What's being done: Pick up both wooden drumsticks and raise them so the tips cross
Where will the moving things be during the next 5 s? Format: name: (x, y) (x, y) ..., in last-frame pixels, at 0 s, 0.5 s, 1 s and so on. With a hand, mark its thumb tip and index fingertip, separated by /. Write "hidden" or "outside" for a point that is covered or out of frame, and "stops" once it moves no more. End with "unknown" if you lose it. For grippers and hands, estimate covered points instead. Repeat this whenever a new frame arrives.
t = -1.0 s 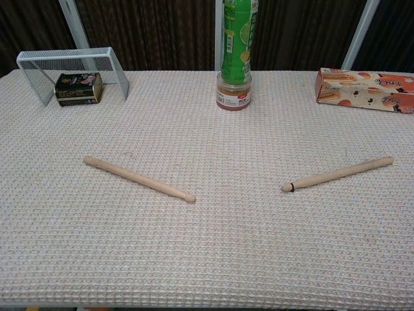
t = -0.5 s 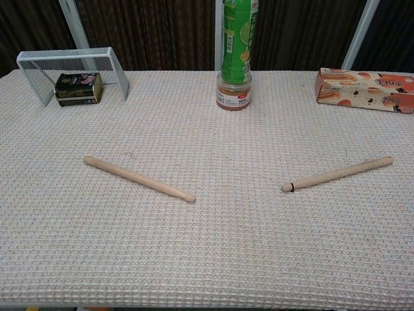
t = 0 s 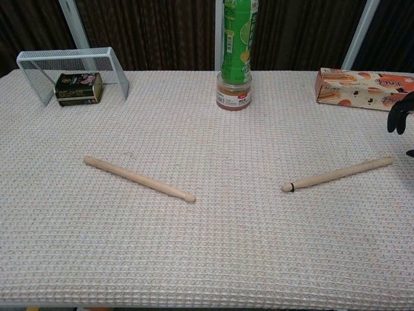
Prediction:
plain wooden drumstick: (138, 179) (138, 179) (138, 179) (138, 179) (138, 179) (138, 179) (138, 179) (138, 179) (139, 178) (141, 174) (141, 158)
wooden drumstick with black band: (338, 174) (338, 174) (338, 174) (338, 172) (338, 157) (360, 98) (382, 86) (387, 87) (388, 93) (386, 98) (381, 100)
left robot hand: outside outside outside outside outside (0, 133)/(10, 110) (71, 152)/(79, 132) (94, 166)/(99, 147) (101, 174)/(101, 159) (103, 174)/(97, 163) (103, 172)/(93, 163)
right robot hand: (407, 153)/(400, 133) (380, 172)/(378, 157) (372, 172)/(372, 159) (366, 170)/(367, 161) (369, 157)/(372, 148) (397, 108)/(399, 97) outside outside outside (413, 117)/(413, 99) outside

